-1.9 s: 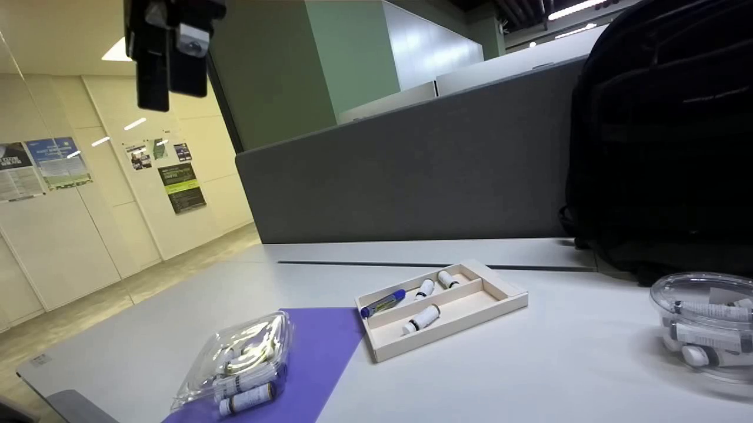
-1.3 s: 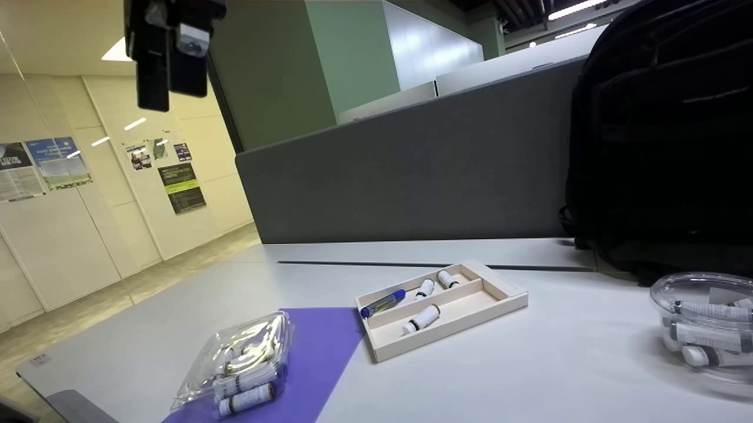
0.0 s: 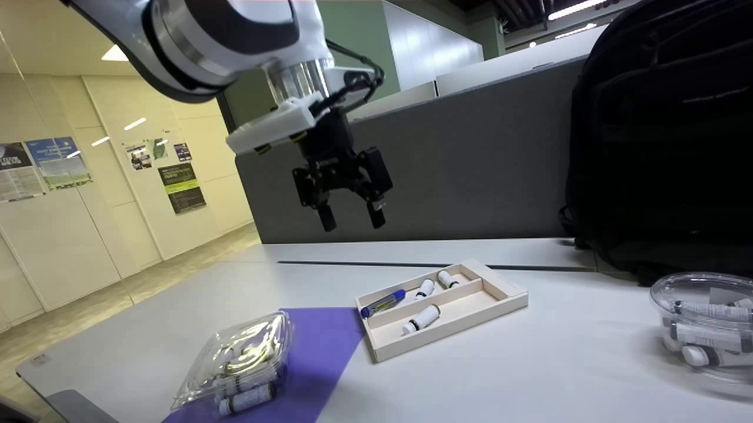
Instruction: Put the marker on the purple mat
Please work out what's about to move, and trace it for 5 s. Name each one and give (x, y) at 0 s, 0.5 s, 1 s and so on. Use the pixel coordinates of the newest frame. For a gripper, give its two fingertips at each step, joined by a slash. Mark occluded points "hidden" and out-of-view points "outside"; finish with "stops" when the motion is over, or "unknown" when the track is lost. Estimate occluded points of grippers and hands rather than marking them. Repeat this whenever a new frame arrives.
gripper: (379, 224)/(333, 228) (387, 256)/(343, 255) (388, 260)/(346, 255) (388, 292)/(350, 285) (388, 299)/(353, 293) (384, 307)/(368, 305) (385, 307)/(372, 305) (390, 310)/(368, 306) (381, 307)/(379, 306) (399, 296)/(384, 294) (412, 301)/(379, 298)

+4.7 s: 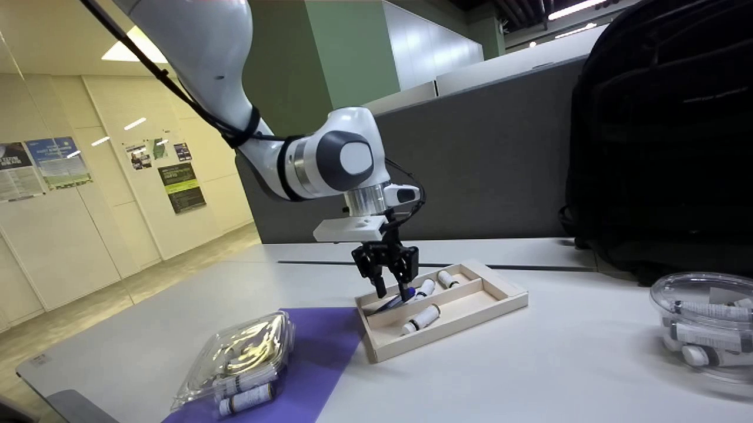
blue-capped marker: (393, 302) (393, 302) (394, 302) (396, 302) (398, 302) (399, 303) (400, 305) (402, 306) (393, 300) (369, 286) (349, 289)
small white bottle: (422, 318) (422, 318) (422, 318) (422, 318) (422, 318) (423, 319) (427, 321) (431, 324) (438, 316) stops
gripper: (406, 298)/(384, 295) (411, 299)/(375, 296) (404, 295)/(373, 293) (399, 300)/(386, 299) (399, 299)/(399, 299) (410, 299)/(395, 298) (420, 303)/(386, 300) (417, 309)/(391, 306) (406, 307)/(397, 306) (380, 278)/(371, 278) (354, 283)/(345, 284)

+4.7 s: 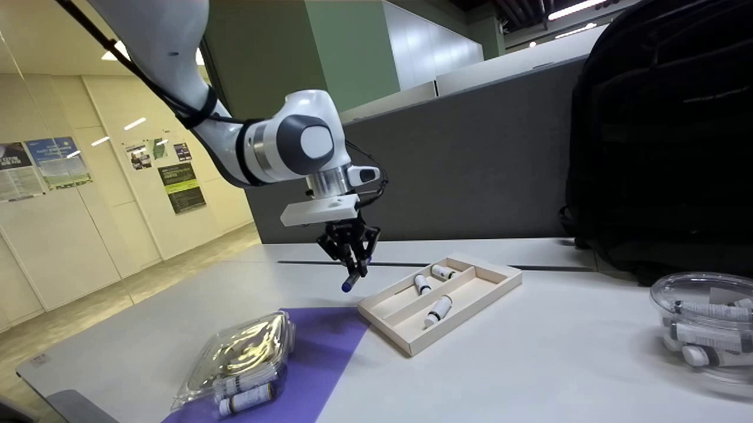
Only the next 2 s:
blue-capped marker: (354, 277) (344, 299) (344, 323) (345, 333) (345, 333)
gripper: (364, 274)/(356, 274) (352, 297)/(343, 298) (352, 324)/(340, 327) (354, 326)/(317, 333) (341, 276)/(294, 286)

